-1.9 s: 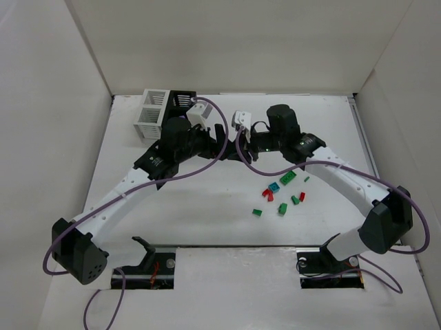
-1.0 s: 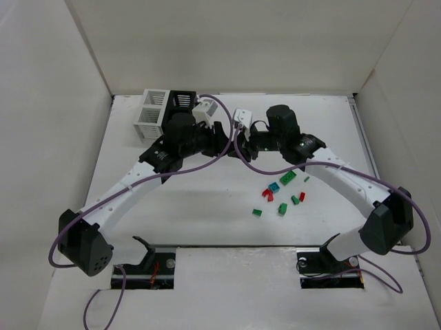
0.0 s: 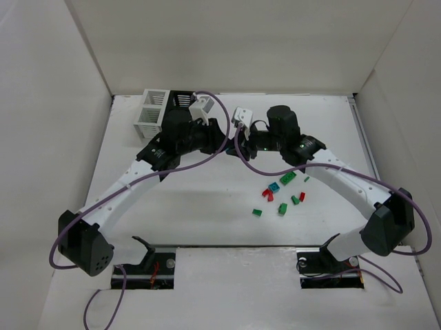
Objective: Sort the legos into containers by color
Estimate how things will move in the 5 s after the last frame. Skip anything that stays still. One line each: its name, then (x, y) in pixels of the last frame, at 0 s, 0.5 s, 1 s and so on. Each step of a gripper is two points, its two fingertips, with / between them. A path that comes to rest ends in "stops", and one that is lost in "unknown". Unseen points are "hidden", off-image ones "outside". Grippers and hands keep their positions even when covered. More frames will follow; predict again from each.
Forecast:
rounded teal lego brick: (229, 151) (223, 148) (198, 116) (184, 93) (184, 92) hidden hidden hidden hidden hidden hidden
robot's left gripper: (227, 141)/(231, 142) (221, 141)/(226, 142) (193, 112)/(197, 111) (177, 84)/(181, 83) (171, 90)/(187, 84) (169, 97)/(189, 90) (190, 118)/(213, 116) (184, 149)/(206, 146) stops
robot's right gripper: (226, 151)/(229, 142) (222, 155)/(229, 131) (241, 153)/(252, 130) (259, 140)/(274, 123) (263, 139)/(279, 124) (270, 138)/(289, 126) (280, 150)/(300, 146) (262, 181)/(278, 177) (267, 182)/(281, 180) (273, 183)/(277, 182) (266, 180)/(284, 176)

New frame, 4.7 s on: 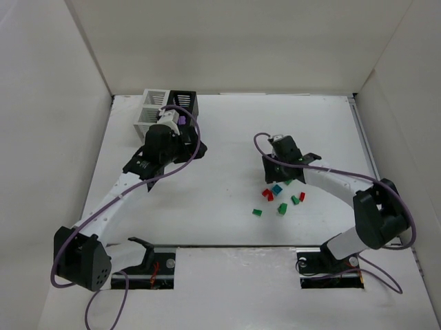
square teal lego brick: (277, 190) (277, 190) (278, 190) (276, 184) (252, 165) hidden hidden (237, 157) (203, 131) hidden hidden
robot's left gripper: (184, 151)/(206, 147) (185, 151)/(207, 147) (187, 152)/(209, 149) (191, 153)/(212, 151) (223, 155)/(239, 159) (231, 155)/(247, 159) (238, 158)/(242, 159) (236, 154)/(240, 155) (199, 127)/(203, 126) (176, 87)/(180, 86) (178, 89)/(182, 87)
robot's right gripper: (267, 179)/(279, 177) (267, 183)/(284, 183) (273, 187)/(285, 191) (271, 181)/(281, 183) (245, 164)/(251, 155) (232, 168)/(236, 157) (234, 165)/(238, 154) (231, 166)/(242, 143) (244, 149)/(262, 130) (267, 136)/(289, 125) (271, 138)/(294, 130)

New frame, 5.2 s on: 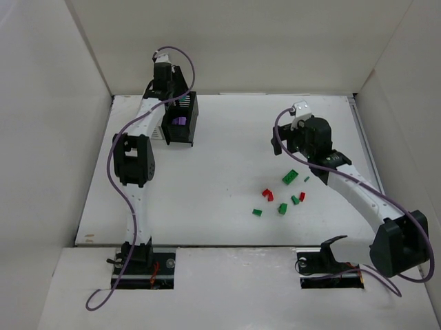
long green lego brick: (290, 177) (290, 177) (290, 177) (289, 177) (286, 176) (278, 164) (265, 140) hidden hidden (243, 136) hidden
robot's left gripper: (176, 90)/(185, 86) (170, 98)/(191, 91) (186, 109)/(211, 106) (188, 118)/(212, 115) (187, 120)/(211, 116) (192, 122)/(215, 122) (232, 141)/(255, 148) (237, 146)/(255, 149) (241, 144)/(248, 145) stops
robot's right gripper: (272, 139)/(295, 132) (287, 145)/(308, 146) (284, 166)/(301, 171) (284, 171)/(299, 177) (284, 172)/(292, 175) (273, 162)/(281, 163) (256, 135)/(262, 137) (244, 132)/(250, 135) (240, 133)/(245, 136) stops

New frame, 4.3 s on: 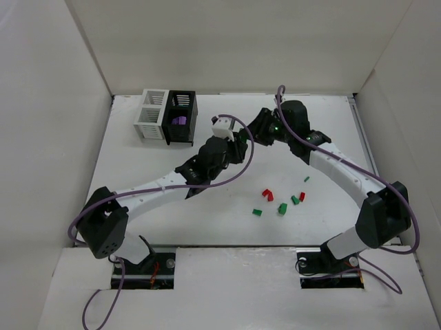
long green lego brick: (243, 136) hidden hidden (230, 124) hidden hidden (153, 119) hidden hidden hidden hidden
robot's left gripper: (242, 144)/(246, 144) (242, 144)/(246, 144) (241, 141)/(244, 141) (211, 120)/(214, 120) (146, 110)/(149, 108) (146, 111)/(149, 109) (141, 116)/(152, 109) (159, 113)/(181, 105) (174, 136)/(197, 130) (176, 140)/(199, 134) (178, 139)/(200, 134)
robot's right gripper: (239, 133)/(245, 136) (239, 133)/(245, 136) (231, 127)/(245, 134) (272, 91)/(287, 101) (295, 116)/(313, 125) (296, 125)/(316, 134) (298, 129)/(318, 138) (287, 170)/(307, 176) (277, 203)/(295, 205) (278, 204)/(287, 205) (281, 204)/(286, 204)

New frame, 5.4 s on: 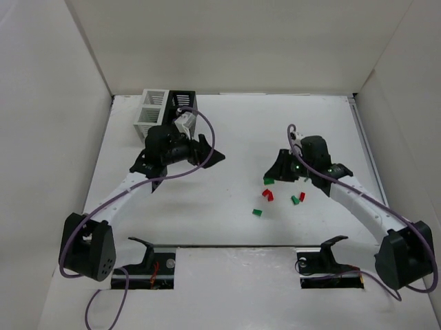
chunky green lego brick: (269, 180) (243, 153) (240, 152) (237, 151) (234, 150) hidden (148, 119) hidden hidden hidden hidden
robot's left gripper: (211, 148)/(225, 155) (234, 156)/(240, 171) (238, 153)/(243, 165) (239, 155)/(240, 159) (234, 148)/(236, 150) (180, 107)/(184, 106) (143, 115)/(147, 113) (132, 121)/(153, 109) (180, 122)/(205, 118) (241, 185)/(260, 197) (245, 202)/(260, 212)
robot's right gripper: (265, 175)/(269, 175) (242, 148)/(244, 147) (236, 151)/(237, 149) (234, 151)/(234, 150) (240, 133)/(244, 129) (267, 121)/(274, 121) (276, 133)/(290, 135) (283, 149)/(301, 153) (293, 162)/(314, 166) (297, 163)/(319, 167) (299, 162)/(321, 166)

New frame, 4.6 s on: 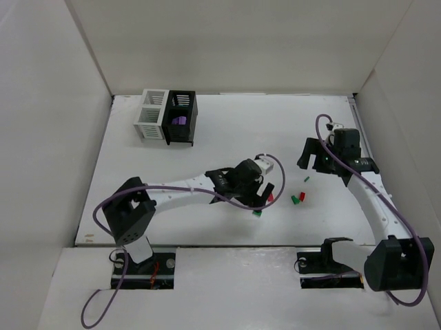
robot's left gripper: (245, 193)/(264, 206) (247, 202)/(262, 212) (253, 205)/(266, 214) (257, 205)/(266, 212) (259, 207)/(263, 211) (251, 196)/(254, 198) (163, 105)/(166, 104) (146, 115)/(153, 112) (139, 119)/(161, 110) (165, 130)/(189, 124) (167, 129)/(191, 123)
robot's right gripper: (298, 162)/(320, 166) (299, 163)/(322, 166) (299, 164)/(321, 167) (298, 164)/(320, 168) (299, 165)/(321, 168) (300, 164)/(322, 168) (299, 158)/(321, 161) (300, 154)/(322, 157) (300, 167)/(321, 172) (278, 197)/(297, 200) (284, 197)/(303, 202)

